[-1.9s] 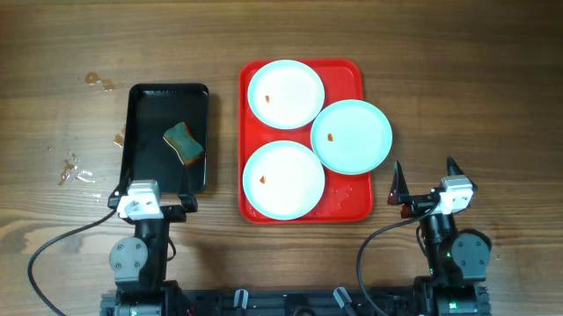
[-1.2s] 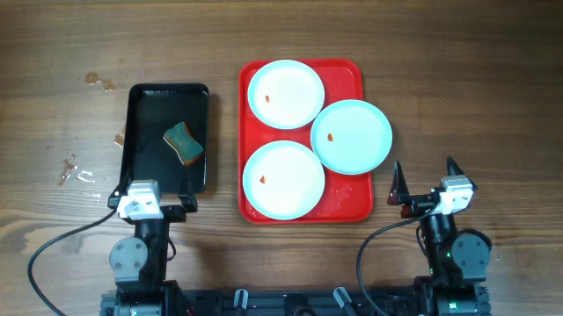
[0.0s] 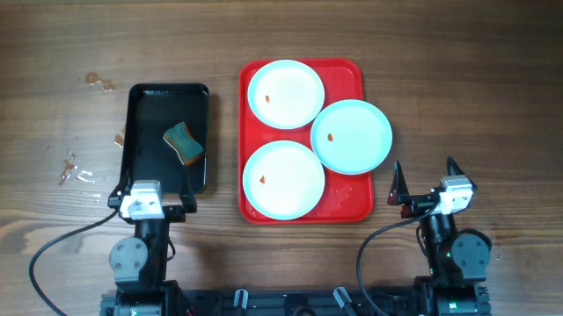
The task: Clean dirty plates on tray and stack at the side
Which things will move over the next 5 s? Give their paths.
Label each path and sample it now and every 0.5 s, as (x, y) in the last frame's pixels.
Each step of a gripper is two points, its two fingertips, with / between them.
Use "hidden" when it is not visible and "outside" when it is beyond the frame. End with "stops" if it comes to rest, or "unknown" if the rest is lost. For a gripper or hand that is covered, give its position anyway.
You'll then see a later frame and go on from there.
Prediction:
robot's left gripper: (132, 169)/(182, 167) (157, 160)/(203, 169) (147, 132)/(193, 131) (159, 137)/(201, 123) (166, 155)/(173, 149) (186, 141)/(197, 131) (184, 141)/(188, 138) (174, 152)/(193, 138) (184, 146)/(184, 146) (175, 142)/(187, 138) (181, 139)/(183, 138)
robot's right gripper: (398, 162)/(446, 158) (387, 165)/(430, 156) (378, 133)/(417, 126) (352, 109)/(380, 118) (333, 127)/(366, 126) (334, 129)/(367, 128) (335, 131)/(368, 131) stops

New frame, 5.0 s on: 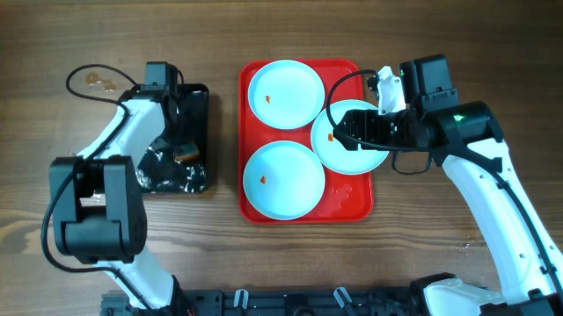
green and orange sponge: (184, 149) (184, 150) (186, 152) (185, 124) (192, 108) (232, 80) (275, 62) (278, 71) (277, 81) (274, 90) (272, 99)
robot's left gripper: (181, 139)/(183, 138) (171, 145)/(190, 139) (184, 143)/(184, 143) (177, 115)/(177, 115) (194, 99)/(194, 99) (224, 87)/(224, 87) (272, 61)/(272, 61) (274, 70)/(274, 70) (288, 85)/(288, 85) (281, 96)/(281, 96) (263, 98)/(263, 98)
robot's right gripper: (335, 133)/(369, 133) (335, 133)/(369, 133) (335, 133)/(369, 133) (333, 91)/(360, 86) (314, 83)/(338, 80) (311, 80)/(329, 77) (317, 87)/(328, 85) (321, 94)/(322, 94) stops

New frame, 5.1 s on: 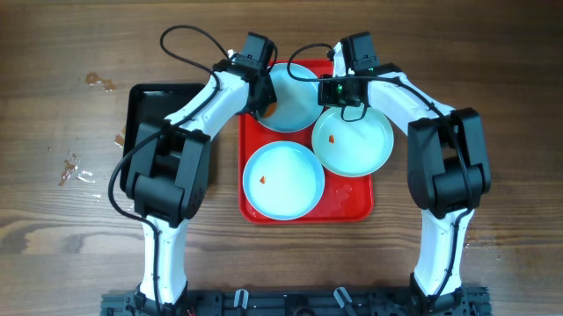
green and orange sponge: (266, 103) (267, 104) (260, 102) (200, 120) (161, 154) stops
light blue plate: (288, 97) (287, 99) (293, 97) (296, 95) (303, 90) (298, 70) (296, 60) (298, 66) (299, 70) (298, 72) (298, 76)
mint green plate: (353, 139) (353, 139) (355, 143) (356, 144) (359, 150) stops
robot's left gripper: (257, 99)/(257, 99) (253, 95)/(253, 95) (254, 95)/(254, 95) (188, 112)/(188, 112) (157, 153)/(159, 152) (139, 160)/(177, 143) stops
robot's right gripper: (321, 96)/(322, 96) (322, 97)/(322, 97) (328, 96)/(328, 96) (331, 92)/(331, 92) (346, 73)/(347, 73) (333, 54)/(333, 54) (325, 49)/(325, 49) (323, 56)/(323, 56) (323, 56)/(323, 56) (322, 57)/(322, 57) (325, 68)/(325, 68)

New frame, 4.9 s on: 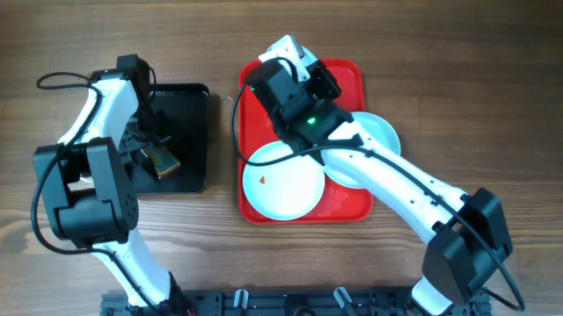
light blue plate: (296, 77) (304, 72) (371, 92) (438, 113) (452, 117) stops
mint green plate: (359, 150) (359, 150) (359, 150) (359, 150) (359, 150) (358, 142) (327, 106) (308, 94) (304, 104) stops
light blue plate: (283, 180) (283, 180) (283, 180) (283, 180) (283, 180) (283, 180) (283, 180) (283, 180) (284, 180) (290, 180) (296, 180)
robot's right gripper: (321, 66)/(322, 66) (356, 62)/(357, 62) (490, 108)/(490, 108) (478, 132)/(490, 148) (395, 139)/(411, 147) (397, 154)/(398, 154) (370, 106)/(370, 106) (342, 96)/(342, 96) (331, 116)/(343, 118) (319, 185)/(329, 184) (334, 179)/(340, 180)

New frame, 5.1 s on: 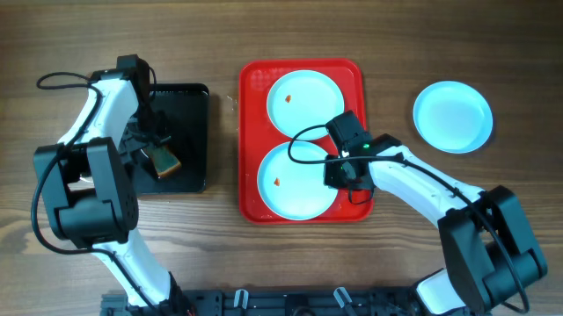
green and orange sponge: (160, 155) (160, 155) (165, 170) (165, 176) (167, 177) (170, 154) (170, 154) (171, 157) (170, 155) (168, 149) (165, 143)
robot's left gripper: (139, 160)/(177, 143) (143, 123)/(178, 105) (170, 152)/(199, 131) (144, 173)/(171, 161) (167, 170)/(167, 170) (160, 159)/(172, 155) (157, 155)/(174, 149) (169, 152)/(169, 152) (162, 153)/(176, 149) (166, 144)/(166, 144) (164, 135)/(164, 135)

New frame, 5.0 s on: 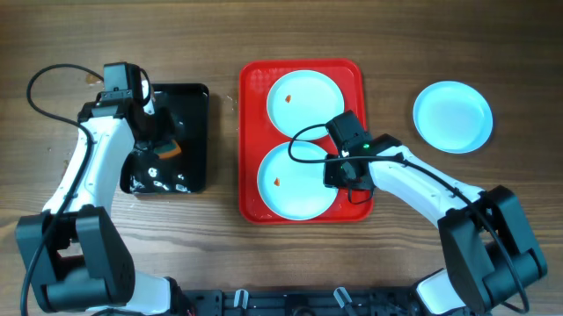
green and orange sponge: (165, 143) (227, 159) (289, 176) (292, 183) (293, 183) (292, 181) (277, 170) (265, 161) (260, 164) (223, 135) (224, 136)
light blue plate: (297, 180) (297, 180) (297, 180) (293, 181) (294, 181) (299, 177) (302, 174) (307, 170) stops
robot's left gripper: (164, 135)/(164, 135) (244, 139)/(244, 139) (305, 172)/(305, 172) (293, 179)/(293, 179) (293, 178)/(293, 178) (293, 177)/(293, 177) (270, 163)/(270, 163) (253, 148)/(253, 148) (260, 154)/(262, 154) (173, 132)/(175, 131) (205, 125)/(218, 122)
robot's right gripper: (330, 178)/(344, 180) (330, 178)/(344, 180) (330, 178)/(345, 179) (330, 178)/(344, 180) (332, 176)/(335, 176) (341, 182)/(341, 182) (342, 182)/(342, 182) (346, 182)/(346, 183) (348, 181)/(349, 181) (350, 176)/(350, 176) (341, 173)/(349, 174)

